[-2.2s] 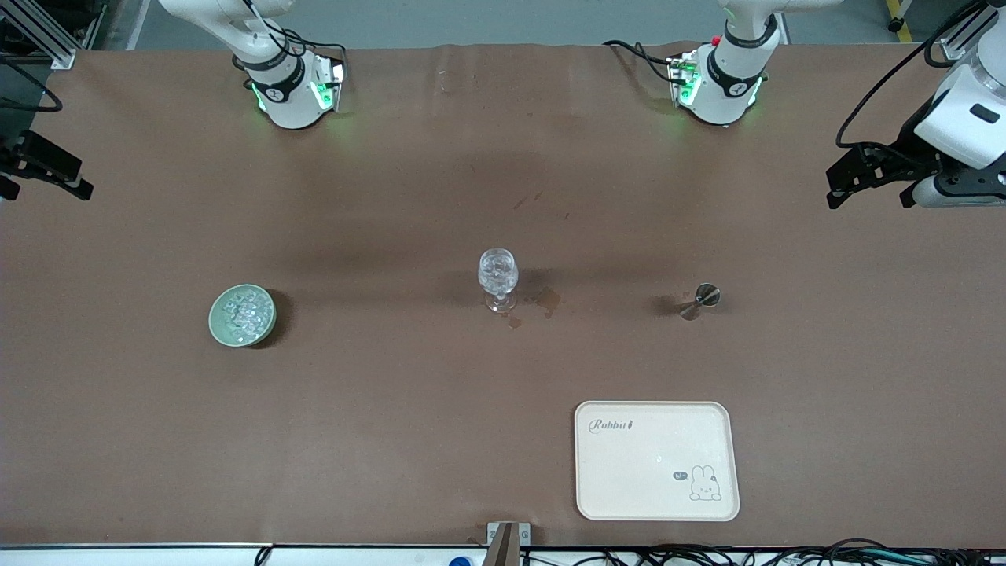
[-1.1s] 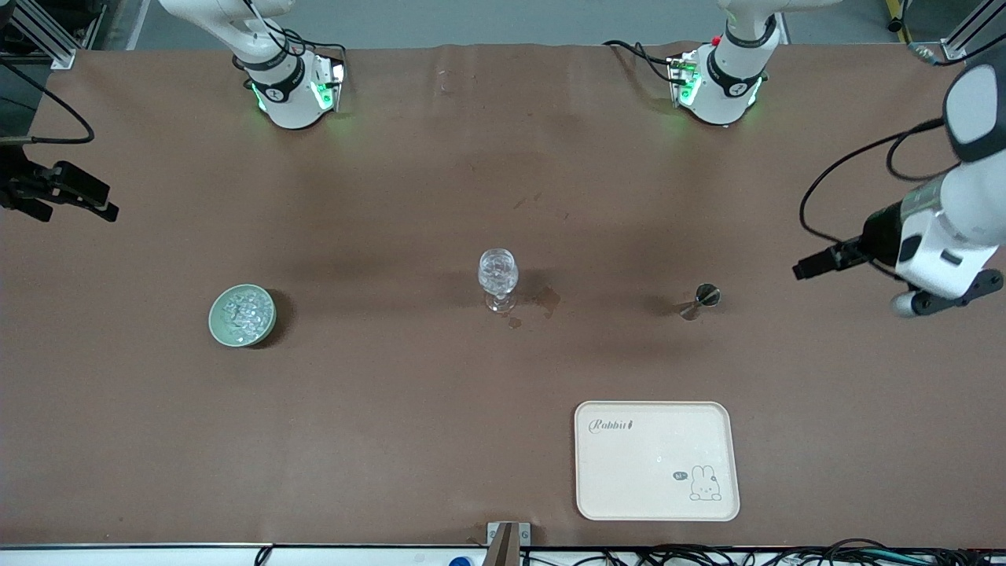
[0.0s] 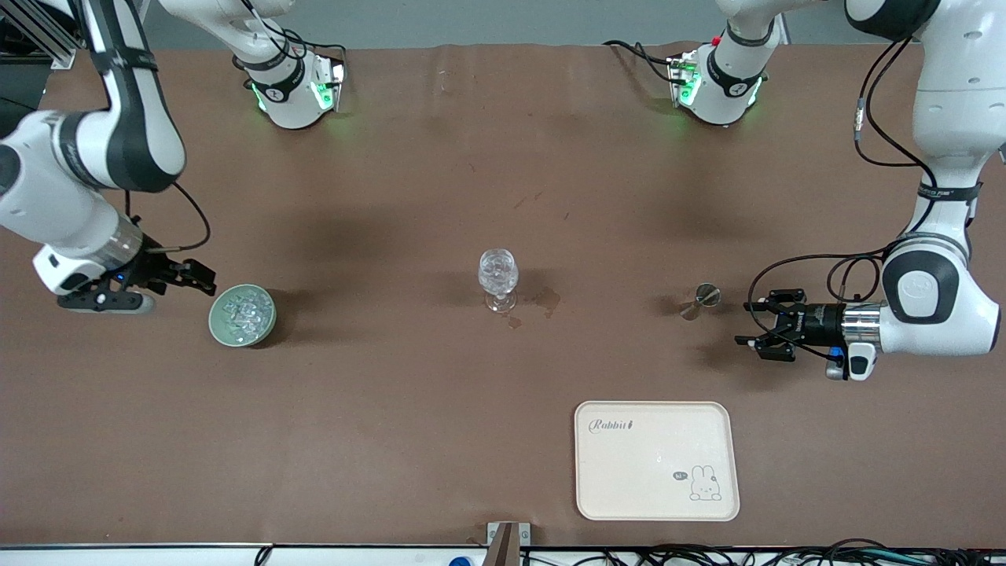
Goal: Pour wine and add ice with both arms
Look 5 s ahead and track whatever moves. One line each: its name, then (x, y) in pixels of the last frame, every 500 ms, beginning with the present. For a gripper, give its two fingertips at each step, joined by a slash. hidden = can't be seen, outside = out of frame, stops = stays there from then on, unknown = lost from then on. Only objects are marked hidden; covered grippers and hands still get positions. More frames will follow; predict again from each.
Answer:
steel jigger: (701, 302) (701, 302) (701, 302) (701, 302) (700, 303) (696, 309) (669, 311) (606, 283) (537, 259) (524, 254) (523, 259)
clear ice cube: (247, 314) (247, 314) (247, 314) (247, 314) (247, 314) (244, 315) (218, 315) (155, 285) (90, 238) (71, 213) (71, 211)
robot's left gripper: (736, 339)/(744, 308) (714, 329)/(718, 299) (700, 322)/(702, 295) (694, 319)/(696, 296) (690, 314)/(691, 300) (690, 316)/(690, 307) (664, 322)/(665, 311) (604, 294)/(605, 283) (543, 268)/(544, 257) (540, 262)/(540, 252) (532, 268)/(532, 258)
robot's right gripper: (165, 291)/(211, 291) (199, 306)/(241, 307) (214, 305)/(253, 306) (222, 307)/(257, 308) (234, 307)/(262, 308) (240, 314)/(250, 315) (209, 314)/(220, 315) (147, 280)/(160, 281) (79, 230)/(94, 229) (63, 205)/(79, 204) (65, 205)/(81, 204)

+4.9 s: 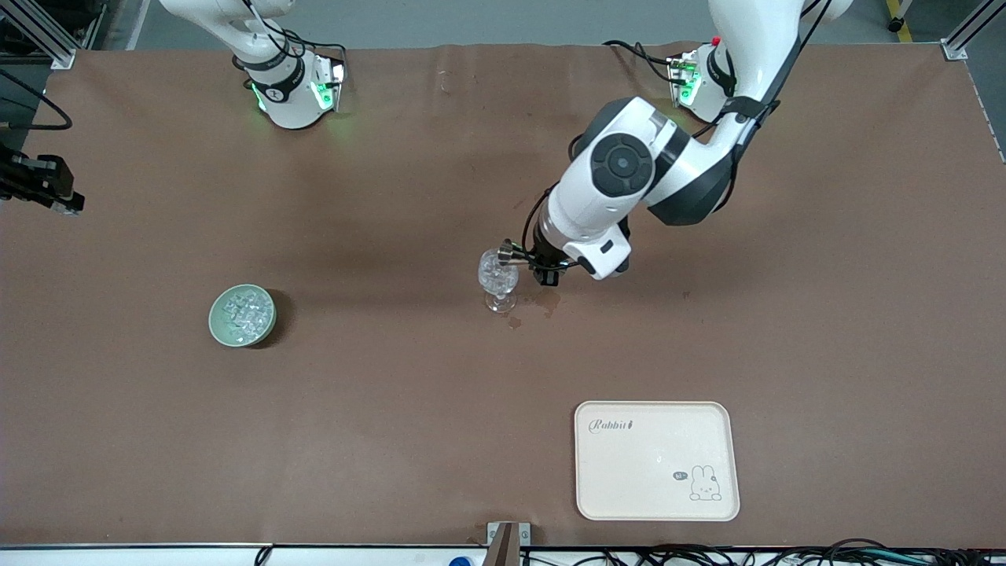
steel jigger: (522, 258) (528, 264) (534, 269) (536, 269) (536, 269) (536, 266) (536, 267) (569, 322) (605, 383) (629, 410) (648, 425)
clear ice cube: (71, 211) (71, 211) (71, 211) (71, 211) (71, 211) (73, 211) (75, 211) (118, 228) (165, 246) (258, 256) (368, 262)
robot's left gripper: (533, 266)/(534, 255) (533, 273)/(533, 263) (537, 277)/(538, 267) (542, 276)/(544, 266) (538, 275)/(539, 265) (537, 272)/(539, 262) (538, 272)/(540, 263) (547, 300)/(548, 290) (604, 390)/(600, 378) (657, 442)/(652, 431) (673, 452)/(668, 442)
robot's right gripper: (65, 205)/(80, 204) (66, 204)/(81, 203) (66, 204)/(82, 203) (66, 204)/(82, 203) (67, 204)/(82, 203) (69, 205)/(85, 204) (70, 205)/(85, 204) (72, 206)/(88, 205) (141, 234)/(156, 233) (263, 273)/(276, 274) (378, 276)/(390, 278)

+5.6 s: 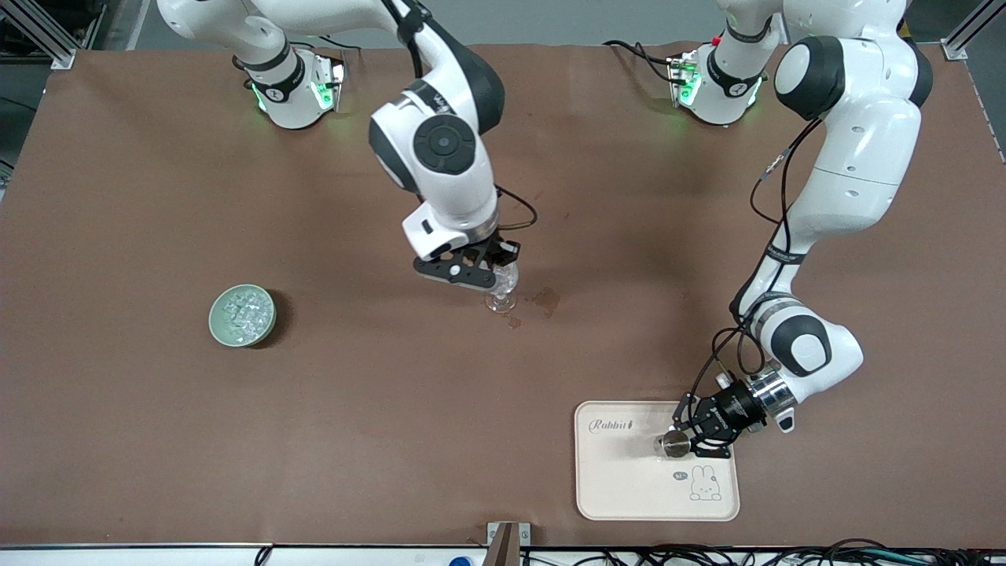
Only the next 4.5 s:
robot's left gripper: (668, 454)/(662, 445) (667, 454)/(659, 441) (685, 468)/(659, 427) (713, 459)/(696, 412) (751, 409)/(764, 368) (802, 348)/(847, 330) (823, 278)/(885, 274) (815, 202)/(879, 200) (832, 186)/(897, 185) (835, 183)/(901, 182)
robot's right gripper: (478, 263)/(490, 266) (488, 258)/(500, 260) (484, 262)/(517, 269) (467, 257)/(514, 266) (443, 251)/(490, 262) (358, 270)/(412, 282) (189, 268)/(247, 279) (84, 235)/(144, 240) (43, 217)/(111, 217) outside/(73, 198)

